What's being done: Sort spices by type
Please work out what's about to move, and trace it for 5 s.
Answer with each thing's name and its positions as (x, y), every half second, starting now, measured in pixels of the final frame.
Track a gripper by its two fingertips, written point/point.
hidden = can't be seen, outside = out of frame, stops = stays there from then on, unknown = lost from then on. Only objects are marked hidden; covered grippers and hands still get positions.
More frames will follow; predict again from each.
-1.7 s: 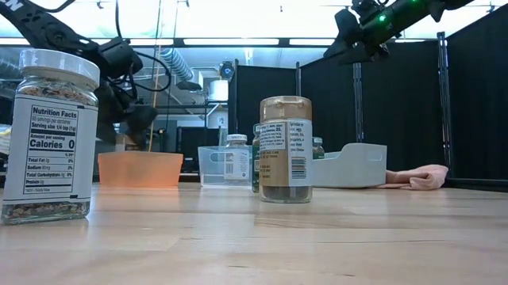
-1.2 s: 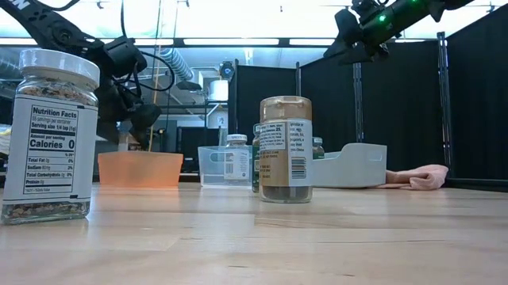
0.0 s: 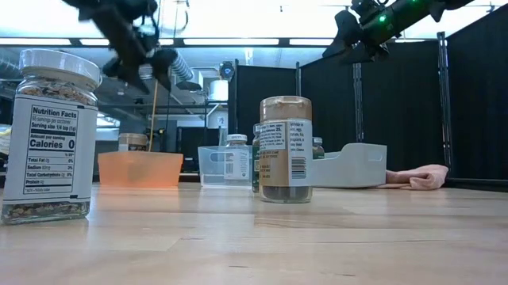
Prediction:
robot's left gripper: (150, 93)/(171, 90) (187, 12)/outside outside outside outside outside outside outside outside outside outside
robot's right gripper: (326, 59)/(342, 66) (324, 58)/(340, 66) (310, 46)/(318, 58) (273, 80)/(283, 89) (259, 120)/(269, 124) (255, 119)/(265, 124) (253, 116)/(262, 121) (256, 121)/(265, 126) (252, 113)/(262, 120) (248, 86)/(251, 102) (246, 70)/(249, 90)

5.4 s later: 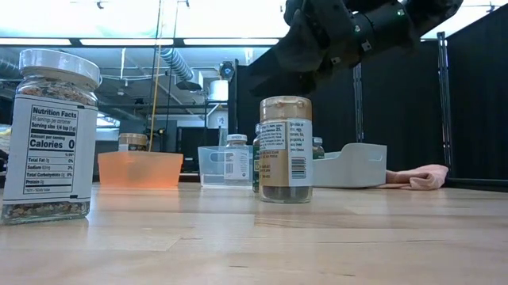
white-lidded seasoning jar: (52, 137) (52, 137) (52, 137) (55, 136) (59, 135) (76, 131) (148, 103) (204, 77) (237, 91) (250, 114) (250, 127)
robot's left gripper: outside outside (106, 78)/(61, 13) (104, 118)/(61, 76) (98, 145)/(65, 122) (109, 140)/(96, 118) (163, 95)/(172, 83) (206, 66)/(218, 59) (237, 84)/(248, 76) (252, 113)/(263, 107) (247, 125)/(259, 122)
robot's right gripper: (248, 73)/(251, 95) (252, 82)/(254, 101) (256, 95)/(258, 111) (258, 103)/(260, 116) (258, 103)/(260, 116) (257, 103)/(260, 117) (245, 78)/(250, 96) (241, 73)/(249, 91) (241, 75)/(252, 94) stops

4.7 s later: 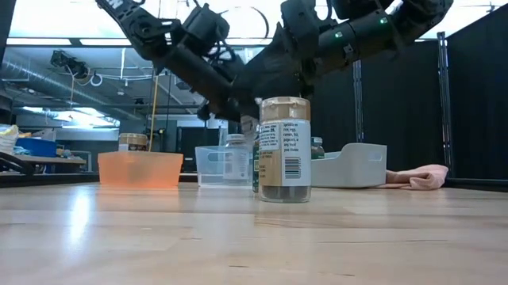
white-lidded seasoning jar: (252, 124) (248, 128) (247, 137) (247, 142) (243, 154) (243, 157) stops
white-lidded seasoning jar: (235, 160) (229, 159) (223, 160) stops
robot's left gripper: (254, 122)/(265, 117) (246, 124)/(257, 121) (247, 126)/(259, 124) (248, 139)/(260, 137) (240, 155)/(253, 153) (239, 155)/(252, 154) (243, 152)/(261, 149) (252, 130)/(268, 128) (261, 60)/(274, 58) outside outside
robot's right gripper: (241, 74)/(252, 95) (241, 75)/(252, 96) (241, 74)/(253, 96) (241, 75)/(253, 97) (241, 74)/(253, 97) (241, 74)/(253, 97) (241, 74)/(253, 97) (240, 72)/(253, 96) (249, 95)/(264, 110) (258, 116)/(274, 125) (251, 104)/(265, 115)

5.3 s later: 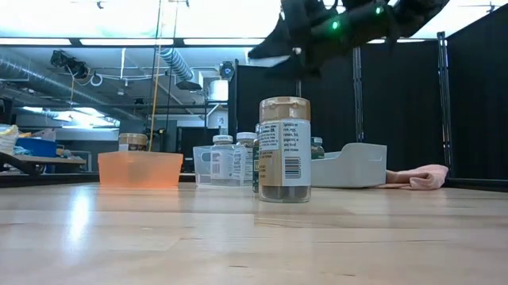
tan-lidded spice jar: (285, 150) (285, 150) (285, 150) (284, 150) (283, 150) (283, 150) (284, 150) (285, 150) (286, 150) (280, 121) (232, 65)
robot's left gripper: outside (252, 29)/outside (289, 80)/(292, 46) (293, 94)/(305, 71) (299, 101)/(316, 80) (294, 106)/(312, 87) (293, 109)/(311, 90) (292, 117)/(309, 104) (294, 123)/(308, 115) (286, 108)/(302, 98) (245, 49)/(256, 28)
robot's right gripper: (249, 60)/(264, 78) (287, 26)/(301, 41) (288, 45)/(302, 56) (287, 51)/(301, 61) (290, 59)/(303, 66) (290, 61)/(304, 68) (291, 62)/(304, 69) (292, 64)/(305, 71) (293, 68)/(307, 73) (294, 70)/(308, 76) (295, 73)/(311, 79)

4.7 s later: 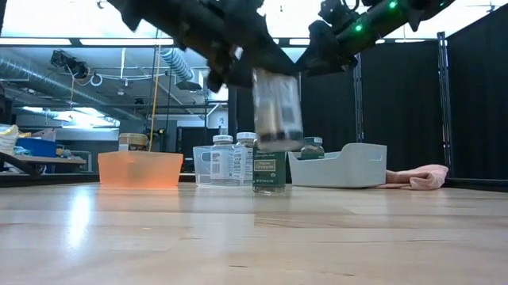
tan-lidded spice jar: (276, 101) (202, 41) (141, 74) (129, 113) (132, 136) (138, 152) (140, 155) stops
robot's left gripper: (279, 87)/(294, 72) (206, 35)/(219, 18) (138, 64)/(159, 61) (124, 103)/(147, 102) (125, 123)/(149, 121) (138, 140)/(159, 140) (138, 140)/(162, 141) (140, 129)/(163, 133) (165, 90)/(186, 91) (185, 38)/(205, 34) (185, 38)/(204, 34)
robot's right gripper: (295, 72)/(310, 77) (296, 73)/(311, 79) (296, 73)/(312, 80) (297, 75)/(313, 82) (297, 75)/(314, 82) (297, 75)/(314, 82) (295, 73)/(312, 81) (293, 67)/(309, 76) (288, 53)/(301, 66) (262, 80)/(275, 90) (252, 129)/(268, 131)

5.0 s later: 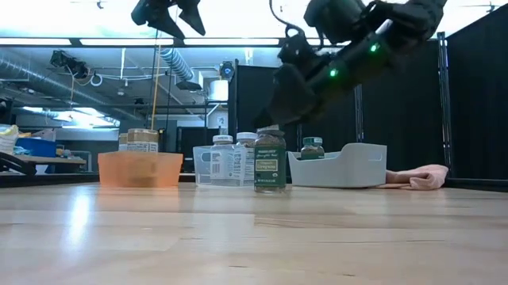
green oregano jar: (270, 158) (271, 158) (272, 158) (287, 145) (321, 117) (333, 123) (335, 144) (339, 153) (340, 158) stops
robot's left gripper: (185, 38)/(204, 34) (182, 41)/(201, 37) (182, 41)/(201, 37) (182, 41)/(201, 38) (182, 41)/(201, 38) (181, 42)/(200, 39) (179, 45)/(197, 43) stops
robot's right gripper: (252, 129)/(268, 131) (253, 133)/(268, 137) (260, 140)/(270, 142) (263, 113)/(275, 119) (313, 74)/(325, 77) (324, 121)/(336, 120) (324, 145)/(336, 142) (332, 142)/(346, 146) (333, 145)/(350, 149) (322, 126)/(341, 133) (335, 25)/(350, 39)

